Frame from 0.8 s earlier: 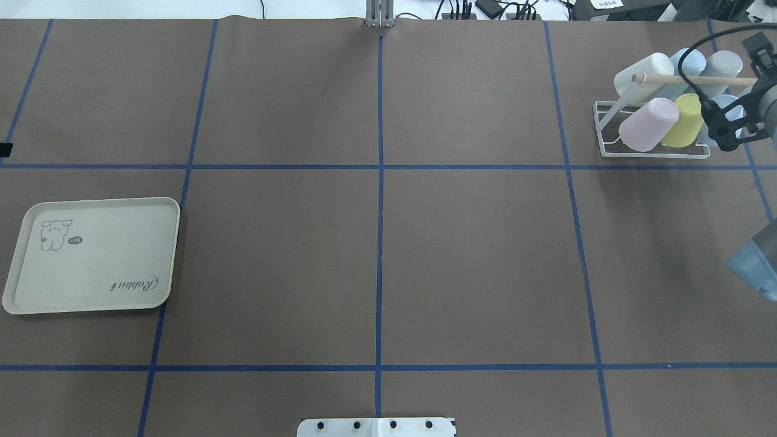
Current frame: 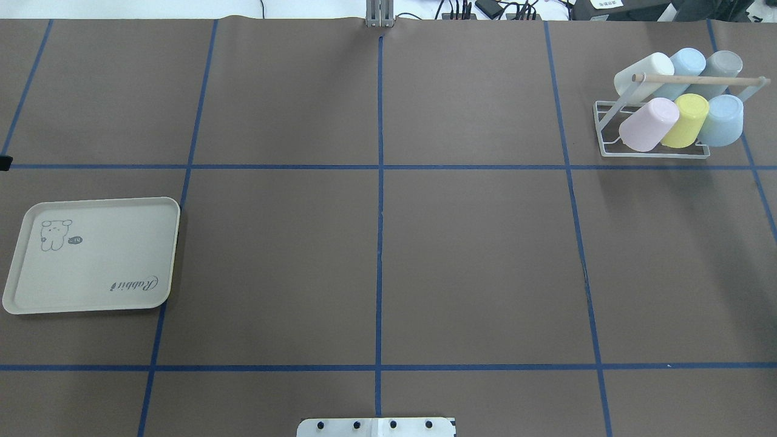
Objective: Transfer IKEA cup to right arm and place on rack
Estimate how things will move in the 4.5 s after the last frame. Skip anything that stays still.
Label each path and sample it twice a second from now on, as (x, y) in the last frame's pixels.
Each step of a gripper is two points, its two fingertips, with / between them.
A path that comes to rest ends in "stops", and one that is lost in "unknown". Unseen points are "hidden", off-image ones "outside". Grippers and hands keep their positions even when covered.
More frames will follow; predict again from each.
robot's left gripper: outside/(8, 165) outside outside outside outside outside outside stops

